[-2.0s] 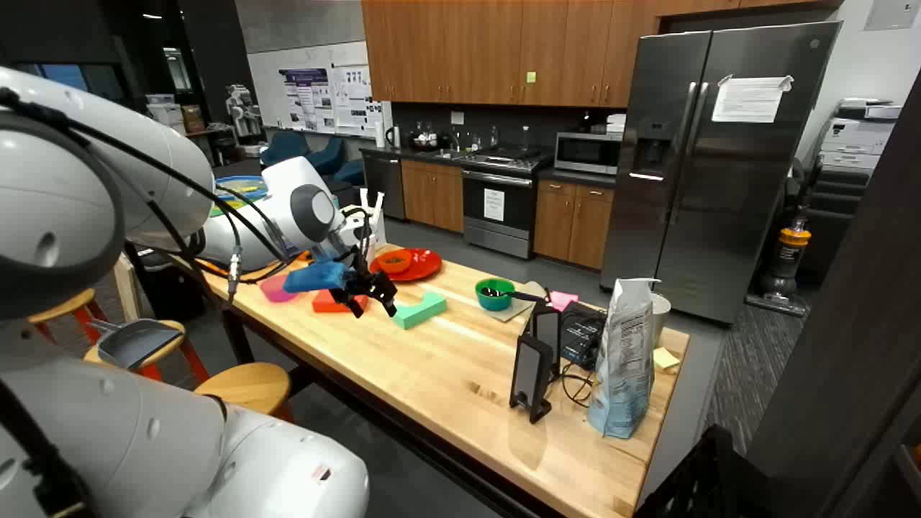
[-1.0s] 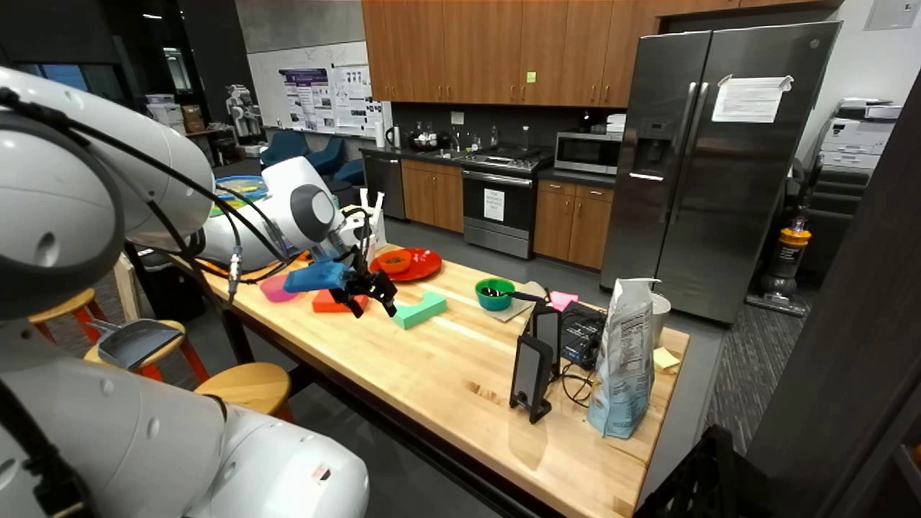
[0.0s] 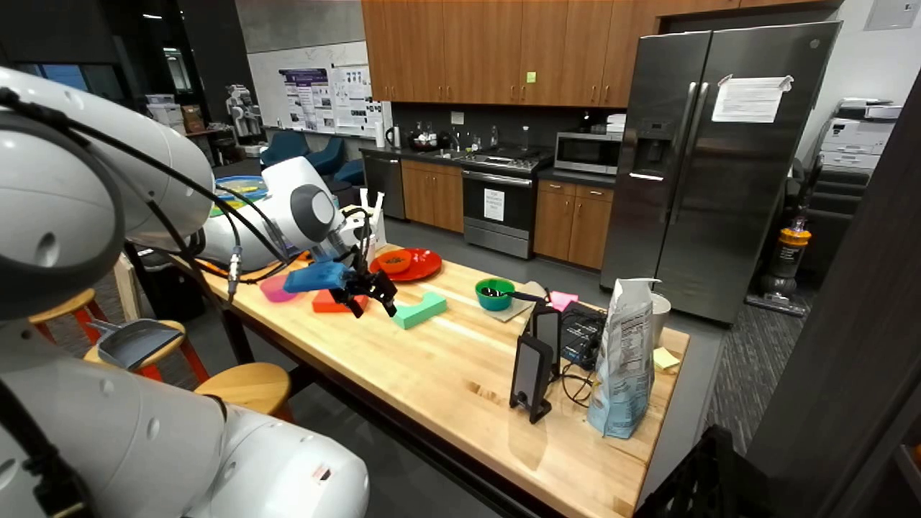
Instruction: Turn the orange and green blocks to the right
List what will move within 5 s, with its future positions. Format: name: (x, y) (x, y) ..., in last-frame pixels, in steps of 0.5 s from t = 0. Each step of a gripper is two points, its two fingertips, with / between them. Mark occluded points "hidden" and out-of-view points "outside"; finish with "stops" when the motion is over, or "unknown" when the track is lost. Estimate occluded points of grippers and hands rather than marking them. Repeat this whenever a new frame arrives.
gripper: (394, 315)/(364, 316) (394, 315)/(364, 316) (394, 315)/(364, 316) (394, 315)/(364, 316) (394, 315)/(363, 316) (392, 308)/(362, 308) (395, 301)/(364, 302) (383, 305)/(347, 307) (423, 293)/(388, 296) (458, 284)/(426, 287) (476, 284)/(446, 288)

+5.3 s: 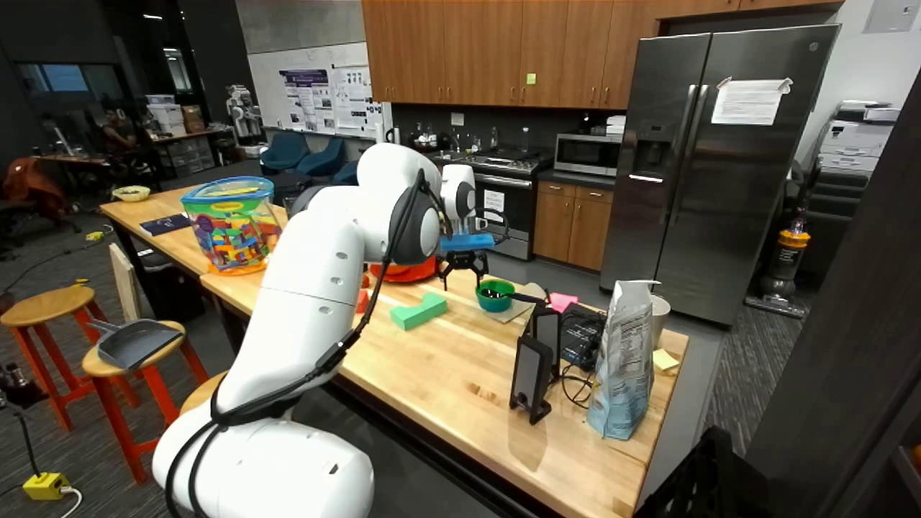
green block: (419, 309) (419, 309) (419, 309) (419, 309) (419, 309) (419, 309) (419, 309) (419, 309) (414, 309) (404, 305) (401, 305)
gripper: (477, 287)/(447, 289) (468, 283)/(439, 281) (485, 264)/(457, 265) (480, 267)/(451, 269) (469, 266)/(439, 266) (462, 273)/(432, 271) (467, 302)/(438, 300) (451, 320)/(422, 318) (433, 307)/(404, 308) (417, 299)/(390, 298) (409, 290)/(384, 286)

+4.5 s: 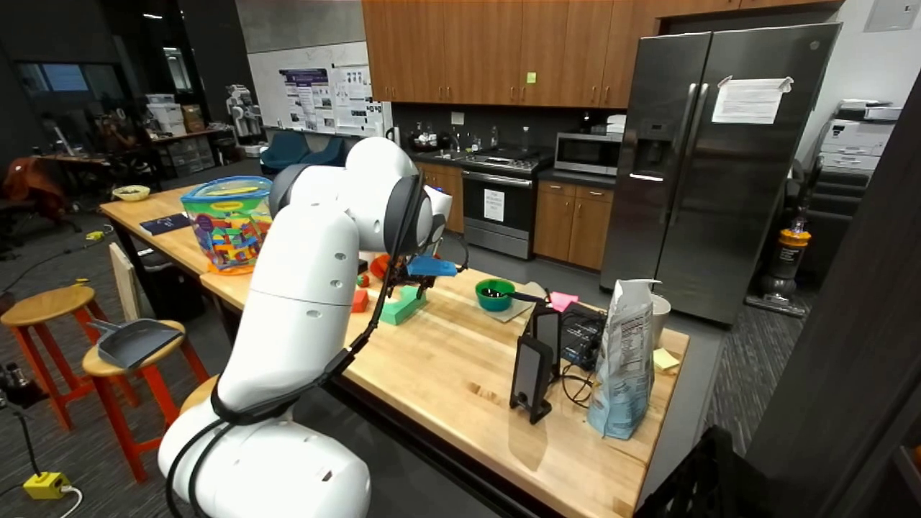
orange block: (340, 302) (340, 302) (340, 302) (340, 302) (340, 302) hidden hidden (341, 302) (346, 301) (357, 297) (366, 294)
gripper: (417, 298)/(390, 297) (410, 289)/(385, 286) (416, 287)/(391, 286) (397, 280)/(375, 281) (377, 276)/(361, 280) (366, 281)/(355, 284) (364, 283)/(353, 286) (333, 289)/(326, 293) (333, 299)/(331, 306) (353, 297)/(353, 305) (367, 292)/(366, 302)

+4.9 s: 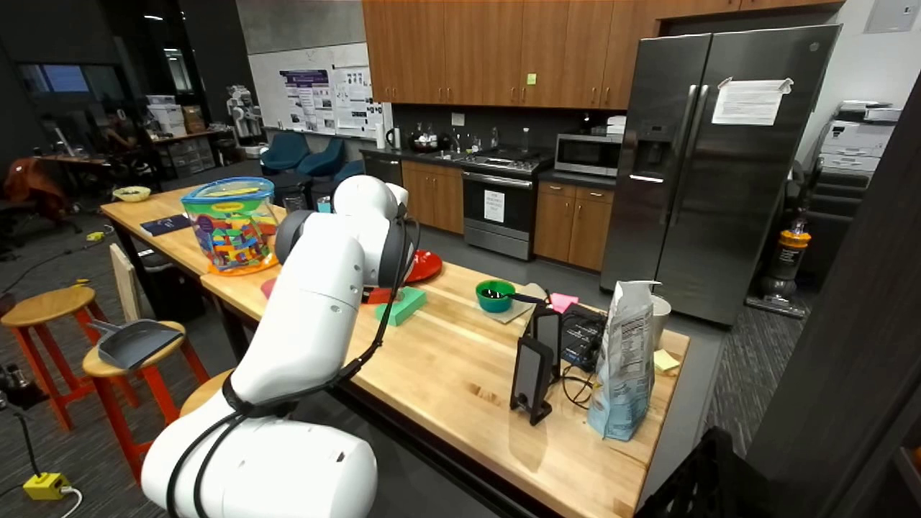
gripper: (365, 293)/(364, 302) (387, 289)/(386, 298) (426, 287)/(422, 292) (395, 286)/(391, 295) (372, 282)/(368, 296) (352, 286)/(345, 304) (318, 303)/(307, 325) (317, 303)/(307, 325) (325, 298)/(315, 322) (325, 297)/(315, 321) (329, 291)/(318, 315)

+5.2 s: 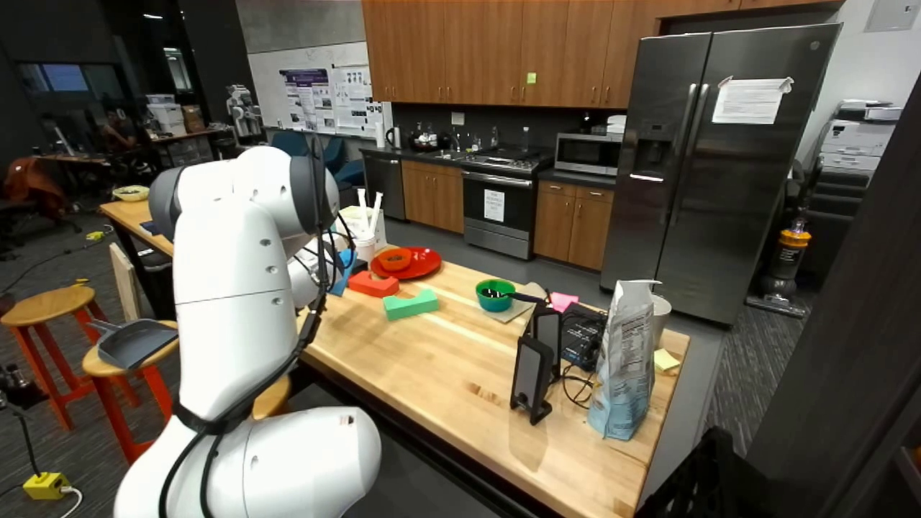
gripper: (335, 284)/(325, 308) (340, 273)/(331, 299) (340, 266)/(332, 293) (340, 266)/(332, 293) (346, 247)/(340, 274) (345, 201)/(344, 230) (327, 228)/(327, 258) (327, 233)/(326, 263) (329, 232)/(327, 262) (337, 238)/(334, 269) (342, 251)/(338, 281)

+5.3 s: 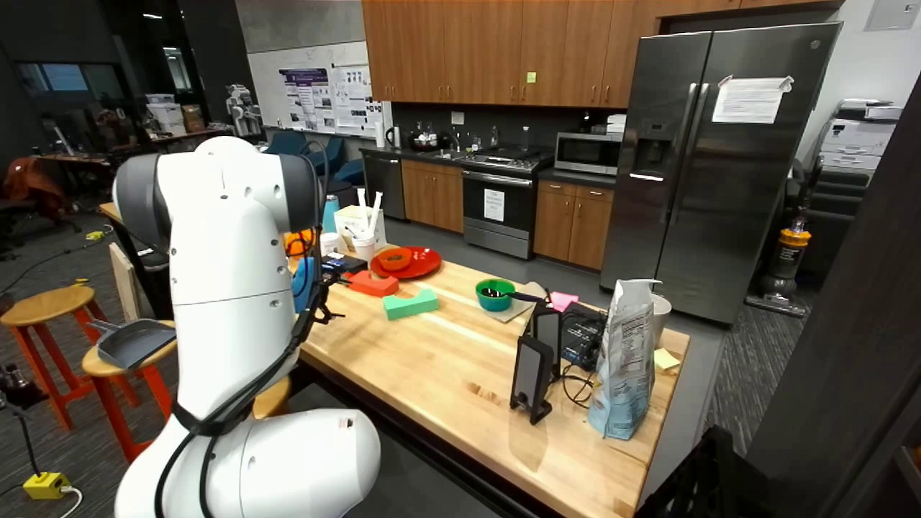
gripper: (352, 284)/(346, 314) (355, 286)/(354, 316) (368, 275)/(369, 304) (375, 271)/(377, 300) (375, 271)/(377, 298) (375, 269)/(377, 296) (386, 273)/(387, 300) (397, 279)/(397, 306) (396, 291)/(391, 317) (397, 290)/(389, 315) (391, 274)/(392, 301)

